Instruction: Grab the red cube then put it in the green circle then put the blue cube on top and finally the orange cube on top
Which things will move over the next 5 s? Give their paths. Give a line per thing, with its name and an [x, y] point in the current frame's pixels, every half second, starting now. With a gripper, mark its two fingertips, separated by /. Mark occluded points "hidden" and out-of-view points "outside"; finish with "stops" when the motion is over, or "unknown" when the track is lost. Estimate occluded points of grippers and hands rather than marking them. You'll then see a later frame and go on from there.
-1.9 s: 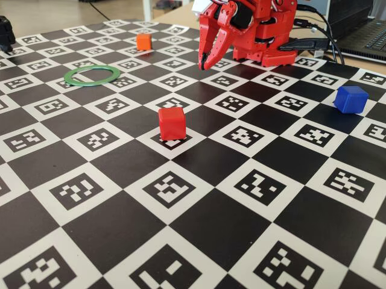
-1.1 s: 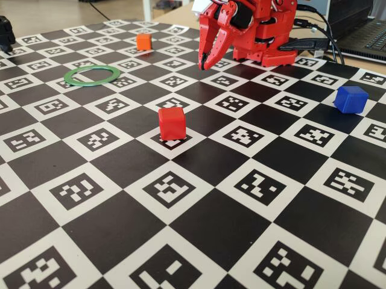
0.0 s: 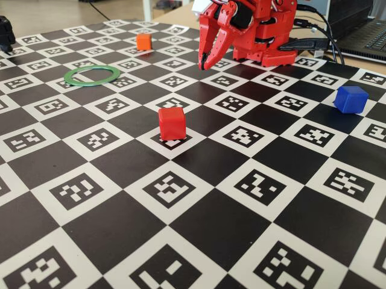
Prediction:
red robot gripper: [206, 69]/[201, 69] [208, 68]/[204, 67] [211, 66]/[207, 65] [213, 66]/[209, 64] outside outside [201, 47]/[192, 34] [186, 94]/[183, 74] [181, 132]/[179, 107] [179, 150]/[176, 122] [176, 151]/[174, 124]

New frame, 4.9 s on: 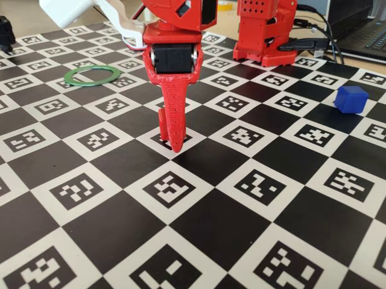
red cube: [173, 123] [172, 122] [174, 119] [178, 85] [176, 40] hidden hidden hidden [88, 61] [92, 66] [93, 67]
red robot gripper: [177, 152]/[174, 123] [174, 146]/[172, 124] [175, 140]/[174, 122] [176, 104]/[179, 89] [171, 57]/[181, 46] outside outside outside [75, 72]/[100, 67] [80, 77]/[104, 71] [81, 78]/[104, 72]

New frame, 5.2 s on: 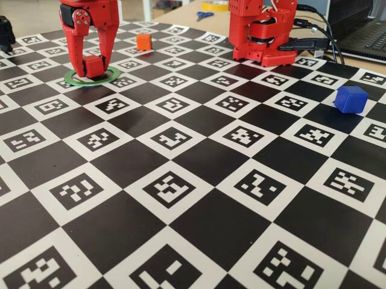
red robot gripper: [81, 78]/[104, 72] [80, 78]/[104, 72] [71, 80]/[105, 73] [71, 79]/[109, 72] [65, 63]/[106, 58] [63, 18]/[109, 20] outside outside outside outside [382, 58]/[352, 49]

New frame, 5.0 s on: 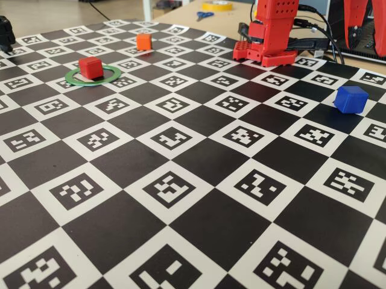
blue cube: [351, 99] [351, 99] [351, 99] [351, 99] [351, 99] [349, 98] [344, 74] [270, 43] [182, 7] [149, 9] [116, 10]
red robot gripper: [382, 58]/[352, 49] [373, 98]/[346, 79] [370, 113]/[344, 93] [362, 117]/[340, 97] [356, 116]/[340, 98] [352, 114]/[340, 97] [348, 90]/[334, 74] [268, 57]/[271, 45] [169, 19]/[188, 10] [135, 19]/[157, 11] [101, 19]/[126, 13]

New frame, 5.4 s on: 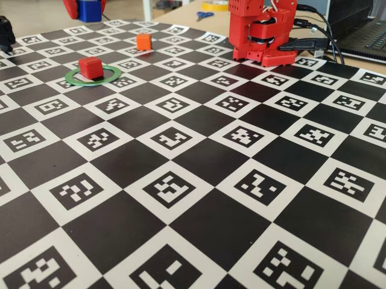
blue cube: [89, 11] [88, 31] [85, 40] [90, 51] stops
red robot gripper: [74, 19]/[101, 14] [74, 40]/[98, 35] [71, 49]/[95, 44] [77, 59]/[100, 54] [71, 59]/[100, 54] [68, 59]/[100, 54] outside outside outside [103, 0]/[142, 2] [111, 14]/[151, 18]

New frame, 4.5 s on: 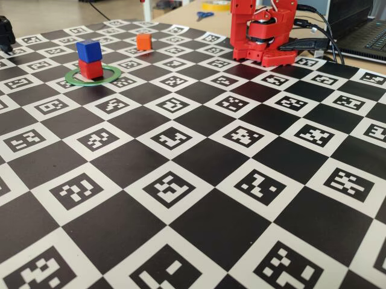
orange cube: [144, 42] [144, 42] [144, 42] [144, 42] [144, 42] [145, 42] [145, 41] [138, 33] [132, 24] [120, 6] hidden
red robot gripper: [103, 0]/[142, 2] [111, 14]/[151, 18] [118, 27]/[157, 32] [123, 39]/[159, 41] [127, 47]/[160, 47] [131, 48]/[157, 49] [136, 47]/[155, 47] [128, 38]/[149, 38] [121, 30]/[142, 30] [108, 10]/[131, 10] outside

